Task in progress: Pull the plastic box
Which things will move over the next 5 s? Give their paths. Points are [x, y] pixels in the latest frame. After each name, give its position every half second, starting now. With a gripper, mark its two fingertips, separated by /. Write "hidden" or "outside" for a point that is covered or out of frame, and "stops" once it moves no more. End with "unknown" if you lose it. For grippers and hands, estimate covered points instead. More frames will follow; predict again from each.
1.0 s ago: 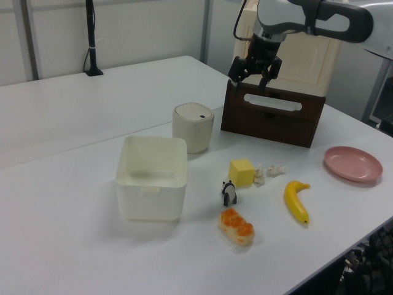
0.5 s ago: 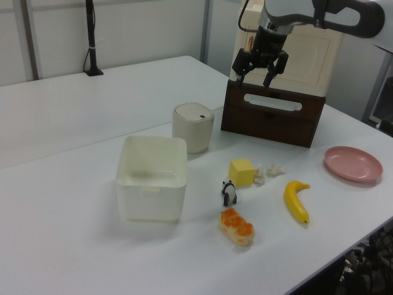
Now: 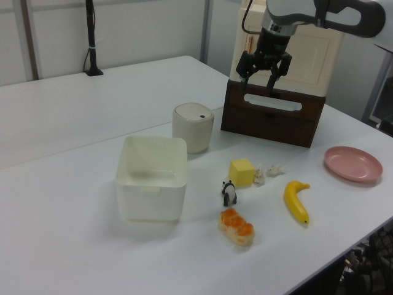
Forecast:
white plastic box: [152, 178] [152, 178] [152, 178] [152, 178] [152, 178] [152, 178] [153, 178] [157, 178] [163, 179] [178, 179] [185, 178]
gripper: [269, 89]/[243, 89] [268, 89]/[243, 89] [257, 93]/[234, 97] [212, 107]/[200, 118] [189, 125]/[186, 143] [180, 140]/[180, 159] [182, 149]/[184, 168] [182, 153]/[184, 172] [187, 159]/[191, 178] [202, 156]/[208, 175] [209, 154]/[215, 172]

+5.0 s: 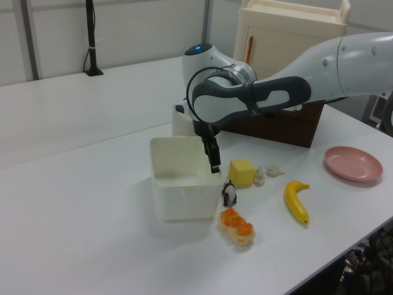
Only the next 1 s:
gripper: [209, 154]/[215, 172] [212, 143]/[214, 162] [246, 105]/[225, 118]

